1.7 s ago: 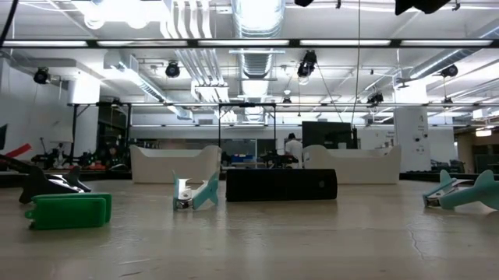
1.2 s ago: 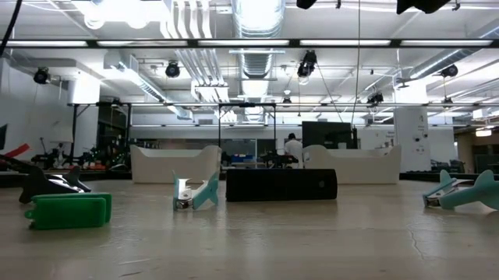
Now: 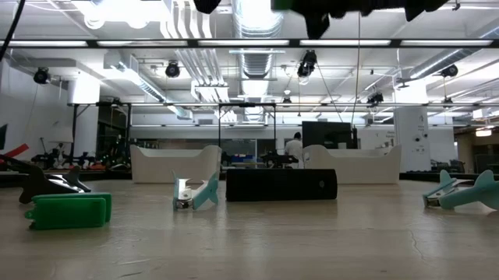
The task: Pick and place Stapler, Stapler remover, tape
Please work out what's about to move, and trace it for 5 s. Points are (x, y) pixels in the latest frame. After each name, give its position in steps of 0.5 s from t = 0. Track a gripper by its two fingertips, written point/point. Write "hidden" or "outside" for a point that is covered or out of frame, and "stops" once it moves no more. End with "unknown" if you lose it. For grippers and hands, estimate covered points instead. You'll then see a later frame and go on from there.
green tape roll: (284, 0) (325, 82) (340, 119) hidden hidden hidden hidden hidden hidden hidden hidden
teal staple remover: (465, 191) (465, 191) (465, 191) (465, 191) (465, 191) (465, 191) (465, 191) (465, 191) (465, 191) (461, 183) (457, 173)
robot's left gripper: outside (258, 17)/outside (243, 57)/(253, 39) (241, 60)/(252, 42) (240, 63)/(251, 45) (233, 77)/(244, 61) (232, 79)/(241, 64) (227, 86)/(236, 71) (227, 80)/(234, 64) stops
robot's right gripper: outside/(275, 3) (328, 89)/(330, 89) (351, 140)/(353, 140) (351, 161)/(357, 160) (341, 128)/(348, 129) (329, 93)/(332, 98) (356, 82)/(345, 96) (395, 108)/(380, 120) (441, 138)/(422, 148) (458, 174)/(438, 181) (447, 178)/(443, 179)

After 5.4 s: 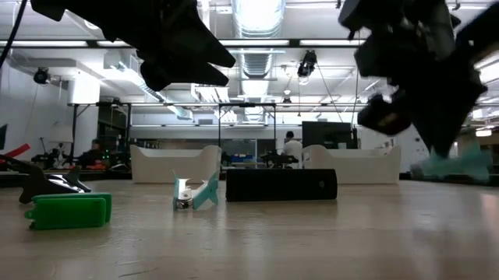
teal staple remover: (195, 193) (195, 193) (195, 193) (195, 193) (195, 193) (195, 190) (200, 190) (202, 191) (203, 191) (204, 191) (208, 188)
robot's left gripper: (227, 81)/(234, 64) (226, 81)/(234, 64) (213, 96)/(218, 74) (169, 138)/(172, 119) (186, 142)/(168, 143) (184, 178)/(170, 187) (189, 172)/(188, 172) (222, 127)/(222, 127) (203, 151)/(200, 150) (203, 188)/(198, 191) (202, 186)/(202, 186)
robot's right gripper: (439, 153)/(438, 153) outside outside outside outside outside outside outside outside outside outside

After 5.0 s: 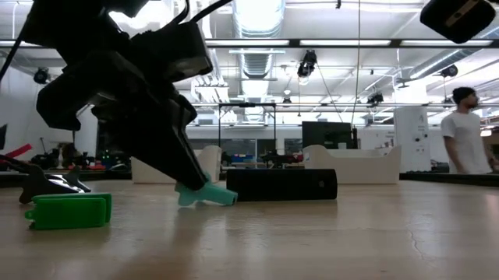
teal staple remover: (205, 191) (251, 143) (289, 88) (290, 86) (291, 85) (292, 85) hidden hidden hidden hidden hidden
robot's left gripper: (201, 187)/(201, 187) (252, 125)/(252, 125) (284, 76)/(284, 76) (285, 76)/(285, 76) (286, 74)/(286, 74) (287, 73)/(287, 73) (292, 64)/(296, 60) (300, 50)/(308, 40) (293, 60)/(302, 50) (249, 114)/(254, 108) (162, 137)/(160, 134)
robot's right gripper: outside outside/(382, 2) (325, 42)/(317, 58) (287, 61)/(284, 81) (280, 73)/(279, 87) (279, 82)/(279, 82) (292, 87)/(292, 87) (385, 68)/(385, 68) outside outside outside

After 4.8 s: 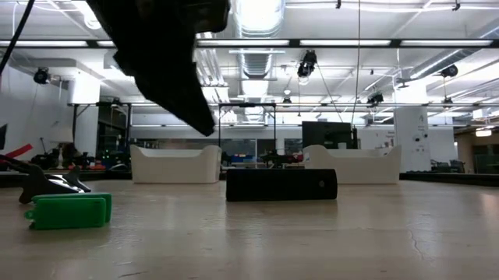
black staple remover: (53, 185) (53, 185) (109, 171) (109, 171) (109, 171) (109, 171) (109, 171) (117, 161) (154, 112) (192, 69) (236, 48)
robot's left gripper: (208, 131)/(210, 125) (60, 143)/(50, 144) (24, 176)/(12, 182) (113, 135)/(112, 140) (115, 113)/(124, 112) (100, 151)/(117, 137) (101, 164)/(115, 152) (107, 165)/(110, 163) (144, 130)/(145, 129) (190, 55)/(190, 55) (235, 44)/(236, 44)

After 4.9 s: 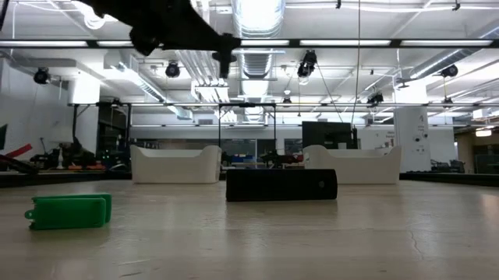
black staple remover: (225, 54) (279, 26) (299, 9) (300, 5) (299, 5) (299, 8) (342, 33) hidden hidden hidden hidden
robot's left gripper: (225, 46)/(225, 46) (278, 21)/(279, 21) outside outside outside outside outside outside outside (354, 16)/outside (420, 28)/outside
robot's right gripper: outside outside/(319, 9) outside/(316, 2) outside outside outside (359, 11)/(359, 11) outside outside outside outside

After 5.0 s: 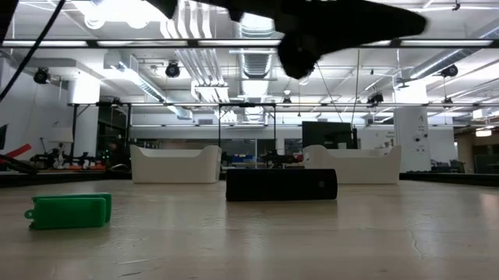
small blue stapler: hidden hidden hidden hidden hidden hidden hidden hidden hidden (168, 122) (171, 137)
robot's left gripper: (420, 28)/outside outside outside outside outside outside outside (398, 166)/(427, 174) (292, 98)/(302, 102) (185, 104)/(198, 105) (165, 137)/(178, 136)
robot's right gripper: outside outside outside outside outside outside outside outside outside (451, 2)/(443, 5) (419, 33)/(414, 34)

